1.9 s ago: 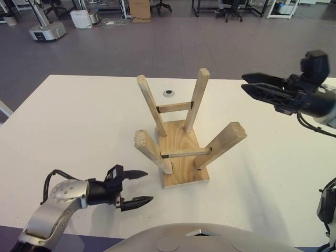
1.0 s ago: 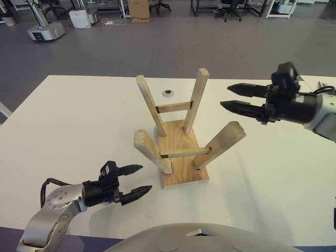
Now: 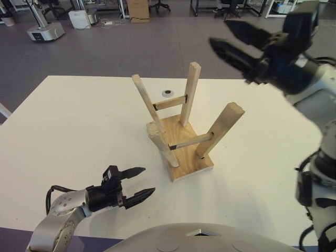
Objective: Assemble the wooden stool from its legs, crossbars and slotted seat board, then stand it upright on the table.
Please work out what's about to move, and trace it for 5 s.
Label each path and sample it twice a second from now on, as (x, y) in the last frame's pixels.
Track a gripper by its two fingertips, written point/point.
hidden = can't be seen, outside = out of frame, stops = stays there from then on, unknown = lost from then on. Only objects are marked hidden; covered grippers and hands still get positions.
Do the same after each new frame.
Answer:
left gripper: (146, 169)/(155, 188) (148, 171)/(158, 191) (152, 164)/(165, 182) (158, 152)/(176, 164) (163, 139)/(187, 145) (162, 119)/(186, 125) (158, 97)/(182, 103) (155, 78)/(179, 86) (155, 77)/(181, 89) (153, 79)/(183, 94) outside
right gripper: (224, 21)/(209, 39) (199, 69)/(185, 86) (199, 81)/(184, 97) (215, 70)/(198, 84) (231, 59)/(212, 71) (234, 57)/(215, 69) (234, 57)/(215, 68) (235, 57)/(215, 67) (236, 57)/(216, 68) (235, 58)/(210, 72) (267, 12)/(243, 14)

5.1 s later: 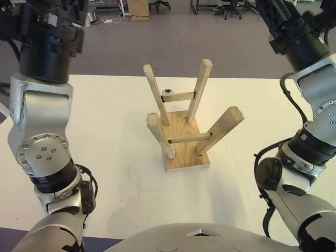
wooden stool: (186, 122) (186, 122) (184, 118) (181, 111) (176, 117) (169, 134) (183, 125) (184, 124) (186, 125) (186, 126) (184, 121)
left gripper: outside (46, 92)/(81, 83) (57, 91)/(92, 83) (67, 88)/(101, 80) (66, 90)/(101, 83) (62, 98)/(97, 92) (94, 109)/(119, 113) (135, 120)/(147, 132) (142, 141)/(147, 151) (140, 155)/(141, 157) (140, 154)/(141, 155)
right gripper: (276, 0)/(252, 0) (235, 159)/(229, 178) (215, 144)/(204, 161) (212, 131)/(199, 144) (200, 129)/(191, 136) (198, 131)/(198, 137) (218, 124)/(217, 133) (229, 136)/(226, 144) (222, 140)/(219, 146) (219, 151)/(219, 153) (222, 153)/(222, 155)

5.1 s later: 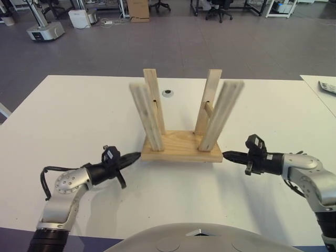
wooden stool: (184, 120) (180, 125) (180, 127) (182, 125) (183, 124) (181, 124) (178, 113) (177, 102) (177, 91) (176, 82) (176, 82)
left gripper: (140, 153)/(141, 154) (127, 158)/(131, 163) (127, 158)/(132, 166) (135, 155)/(139, 164) (144, 151)/(147, 163) (146, 142)/(151, 157) (144, 130)/(148, 139) (139, 91)/(143, 96) (133, 44)/(138, 48) (115, 21)/(122, 21) (49, 89)/(64, 79)
right gripper: (223, 153)/(223, 155) (230, 144)/(227, 148) (228, 141)/(225, 148) (221, 144)/(216, 153) (214, 148)/(208, 159) (211, 149)/(206, 162) (214, 132)/(210, 140) (220, 91)/(218, 102) (226, 46)/(226, 63) (237, 23)/(236, 39) (269, 86)/(250, 82)

